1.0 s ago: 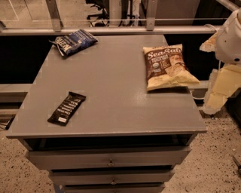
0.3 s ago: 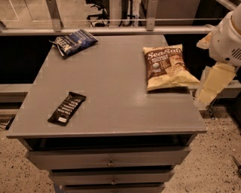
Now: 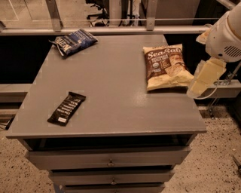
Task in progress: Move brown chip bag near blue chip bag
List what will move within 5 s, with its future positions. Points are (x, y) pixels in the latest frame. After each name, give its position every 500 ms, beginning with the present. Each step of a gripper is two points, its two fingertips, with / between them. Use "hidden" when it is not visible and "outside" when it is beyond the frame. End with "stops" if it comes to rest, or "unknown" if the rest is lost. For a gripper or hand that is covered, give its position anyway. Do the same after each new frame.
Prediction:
brown chip bag: (168, 68) (168, 68) (168, 68) (168, 68) (167, 68) (165, 67) (160, 64) (155, 61) (138, 52) (126, 45) (116, 40)
robot gripper: (191, 95)/(197, 40) (174, 79)/(190, 33) (164, 76)/(184, 38) (159, 73)/(177, 45) (158, 67)/(169, 51) (156, 61)/(161, 54) (149, 57)/(154, 52) (143, 52)/(147, 49) (128, 44)/(131, 41) (115, 38)/(118, 35) (105, 33)/(107, 31)

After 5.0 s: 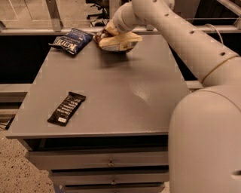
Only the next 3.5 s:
brown chip bag: (116, 40) (112, 40) (107, 43) (103, 46) (98, 50) stops
robot gripper: (105, 33)/(107, 31) (101, 33)/(103, 31) (96, 36)/(99, 33) (91, 39)/(94, 37) (86, 43)/(90, 40) (82, 51)/(95, 34) (97, 53)/(115, 26) (122, 50)/(143, 16)

